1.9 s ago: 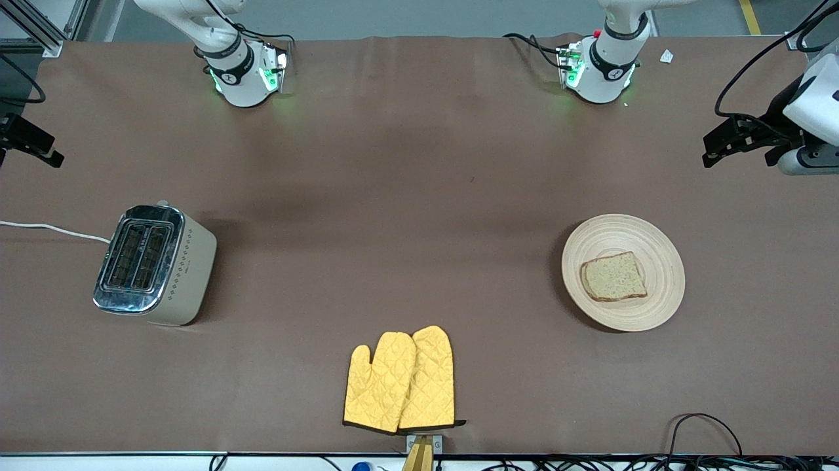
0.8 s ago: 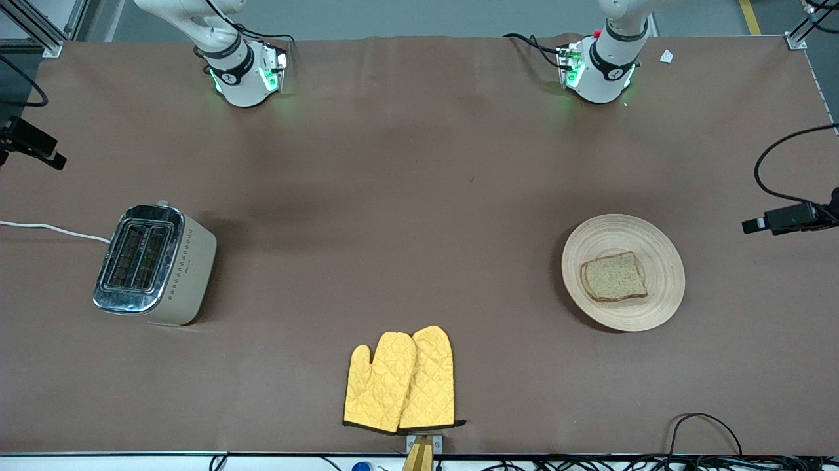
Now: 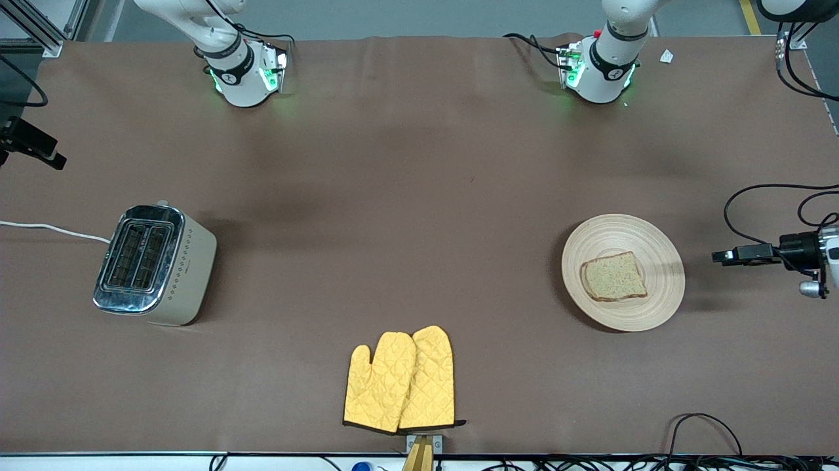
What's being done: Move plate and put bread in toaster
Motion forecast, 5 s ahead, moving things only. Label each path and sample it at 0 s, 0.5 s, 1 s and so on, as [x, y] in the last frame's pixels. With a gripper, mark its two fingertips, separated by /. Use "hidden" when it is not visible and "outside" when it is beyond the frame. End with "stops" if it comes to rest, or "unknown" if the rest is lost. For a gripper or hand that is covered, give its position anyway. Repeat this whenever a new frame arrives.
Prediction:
round wooden plate: [623, 272] [623, 272] [623, 272] [623, 272] [623, 272] [620, 273] [581, 280] [492, 258] [440, 248] [398, 241] [405, 237]
slice of bread: [613, 276] [613, 276] [613, 276] [613, 276] [613, 276] [611, 278] [569, 284] [480, 261] [429, 251] [387, 244] [395, 241]
robot's left gripper: [713, 258]/[722, 262] [693, 262]/[696, 266] [688, 267]/[690, 270] [682, 273]/[684, 275] [672, 274]/[673, 275] [668, 274]/[668, 275] [633, 285]/[633, 286] [542, 277]/[543, 279] [483, 266]/[485, 268] [439, 254]/[440, 256] [451, 250]/[452, 251]
robot's right gripper: [7, 160]/[62, 165] [7, 159]/[62, 165] [7, 159]/[62, 165] [7, 159]/[62, 165] [7, 159]/[62, 164] [11, 161]/[65, 166] [14, 162]/[67, 168] [14, 162]/[67, 168] [13, 162]/[67, 168] [14, 162]/[67, 167] [53, 172]/[106, 173]

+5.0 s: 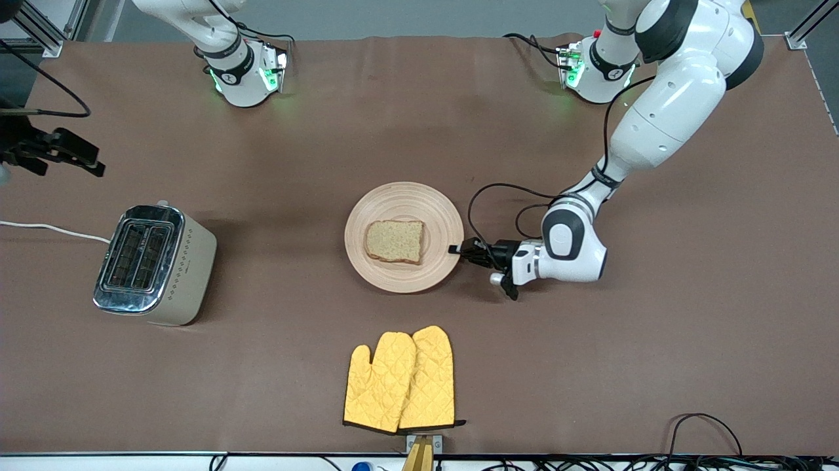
slice of bread: [395, 241] [402, 245] [404, 248] [404, 249] [404, 249] [404, 249] [404, 249] [404, 249] [404, 249] [398, 252] [352, 253]
robot's left gripper: [448, 249]/[449, 251] [457, 250]/[461, 254] [465, 263]/[481, 269] [520, 286]/[544, 289] [565, 277]/[603, 275] [611, 232]/[660, 228] [674, 168]/[732, 163] [696, 151]/[756, 147] [697, 151]/[757, 147] [690, 155]/[748, 152] [685, 156]/[743, 154]
robot's right gripper: [47, 170]/[100, 172] [145, 191]/[192, 184] [238, 217]/[280, 215] [326, 243]/[364, 242] [354, 255]/[378, 256] [364, 250]/[385, 252] [363, 249]/[383, 251] [369, 246]/[385, 248] [376, 247]/[377, 247] [370, 245]/[370, 245] [335, 239]/[336, 239]

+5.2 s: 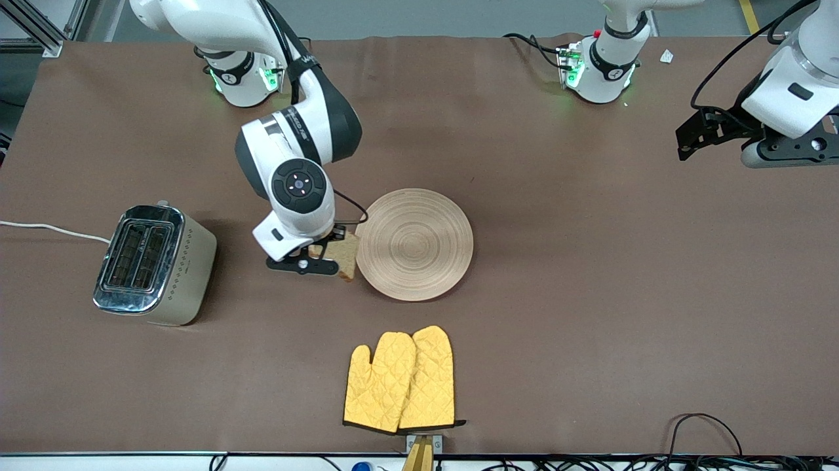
slice of bread: [336, 253] hidden hidden hidden hidden hidden hidden hidden [142, 262] stops
robot's left gripper: [682, 156]/[740, 153] [673, 154]/[730, 153] [670, 156]/[727, 156] stops
robot's right gripper: [314, 238]/[315, 238] [210, 237]/[211, 237] [134, 232]/[136, 232] [92, 234]/[93, 234] [96, 242]/[97, 242] [97, 244]/[98, 245] [102, 243]/[103, 243] [88, 240]/[127, 245] [75, 231]/[124, 240] [61, 216]/[107, 222] [25, 188]/[74, 191]

